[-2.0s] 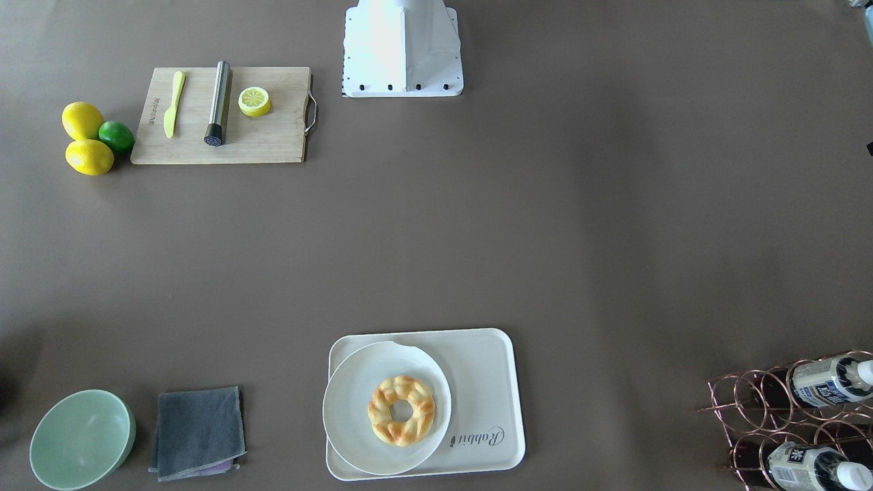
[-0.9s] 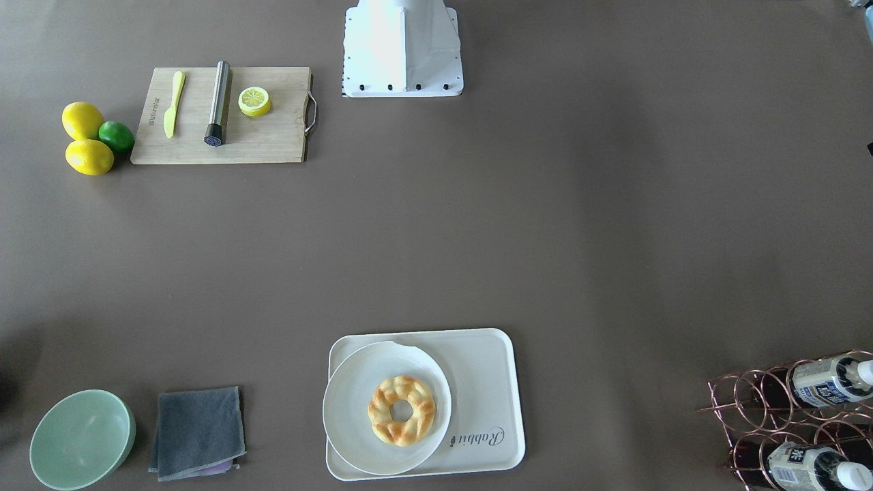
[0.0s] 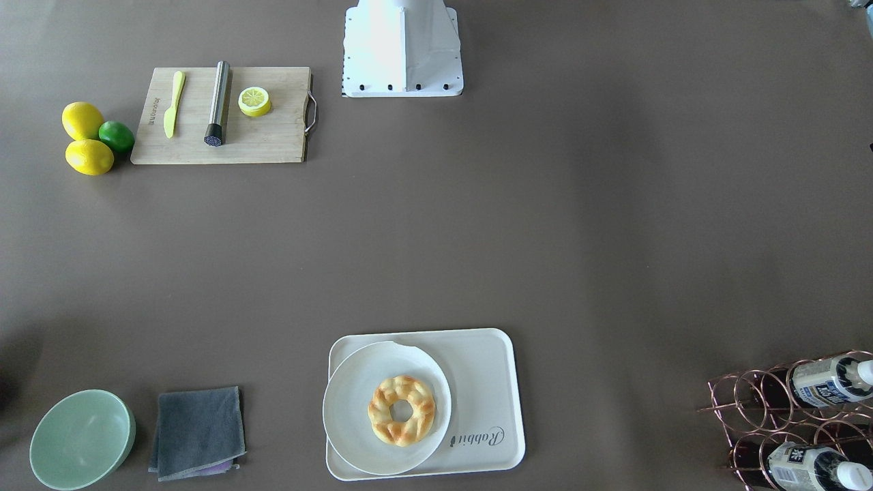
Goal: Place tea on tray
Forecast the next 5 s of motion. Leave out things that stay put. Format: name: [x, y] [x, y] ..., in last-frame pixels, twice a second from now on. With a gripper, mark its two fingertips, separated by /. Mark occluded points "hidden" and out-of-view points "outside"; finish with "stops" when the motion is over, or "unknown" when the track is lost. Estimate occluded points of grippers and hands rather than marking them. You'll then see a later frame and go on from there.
robot's left gripper: outside outside outside outside outside outside/[872, 340] outside/[868, 371] outside/[836, 377] outside/[846, 378] outside/[853, 377] outside/[860, 380]
robot's right gripper: outside outside outside outside [24, 270]/outside [49, 274]/outside stops

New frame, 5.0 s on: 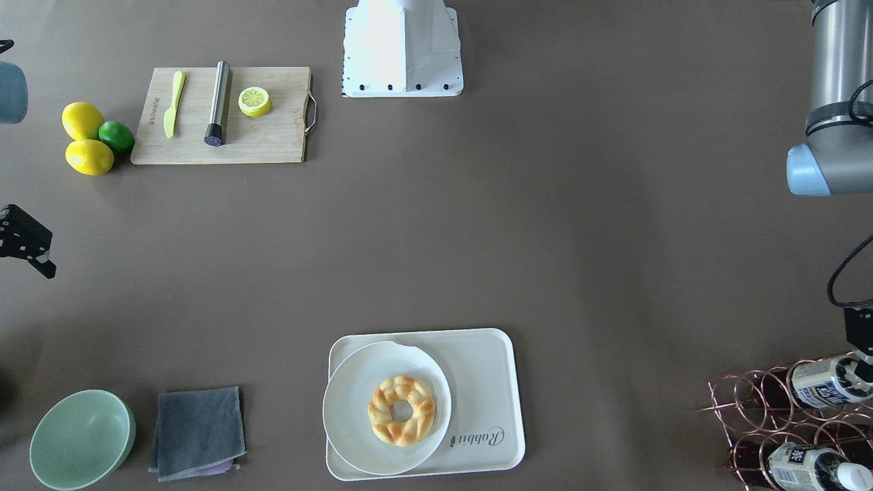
dark tea bottle with white cap: [817, 383] [825, 354] [832, 325] [824, 295] [652, 259] [481, 222] [445, 207] [413, 193] [413, 195] [418, 198] [419, 200]
robot's left gripper: outside/[860, 380] outside outside outside/[846, 246] [601, 228]/[575, 215] [463, 185]/[442, 174] [423, 168]/[405, 158] [415, 162]/[398, 154] [424, 168]/[406, 160] [425, 170]/[405, 160] [449, 161]/[398, 136]

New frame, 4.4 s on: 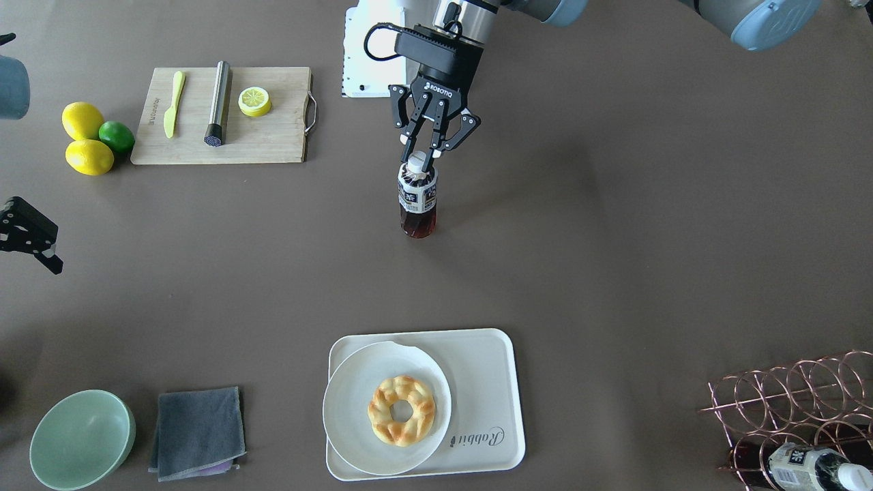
robot's left gripper: [424, 170]/[406, 161] [440, 164]/[395, 142] [532, 188]/[476, 161] [746, 207]/[686, 188] outside outside stops
robot's right gripper: [57, 271]/outside [57, 273]/outside [80, 275]/[8, 304] [187, 262]/[122, 294] [343, 212]/[286, 252] [432, 149]/[385, 188] [448, 145]/[404, 177] [442, 157]/[399, 184] [442, 160]/[406, 182] [438, 164]/[409, 183] [436, 169]/[420, 179]

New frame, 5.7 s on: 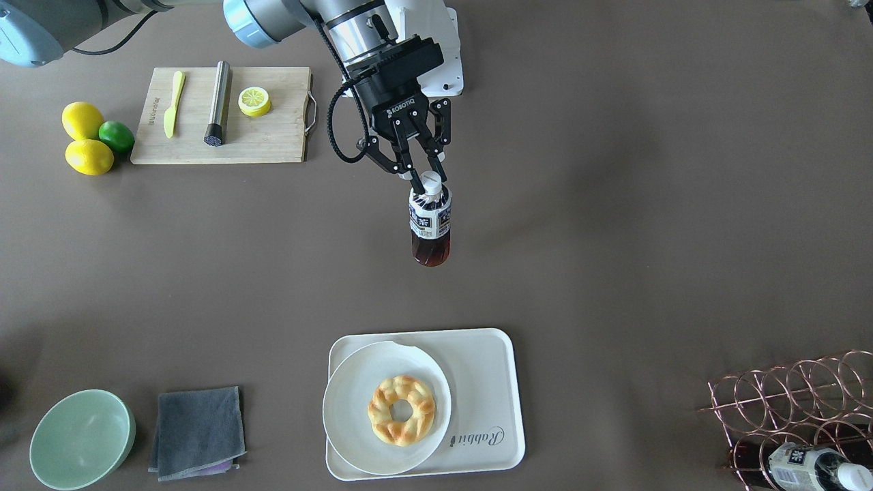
dark tea bottle with white cap: [430, 222] [457, 287] [485, 352] [493, 378] [490, 380] [487, 382] stops
robot's right gripper: [455, 220]/[435, 230] [502, 300]/[480, 310] [524, 356]/[503, 366] [519, 367]/[498, 377] [516, 368]/[495, 378] [526, 361]/[479, 382] [497, 375]/[431, 402] [336, 354]/[258, 367] [79, 279]/outside outside outside

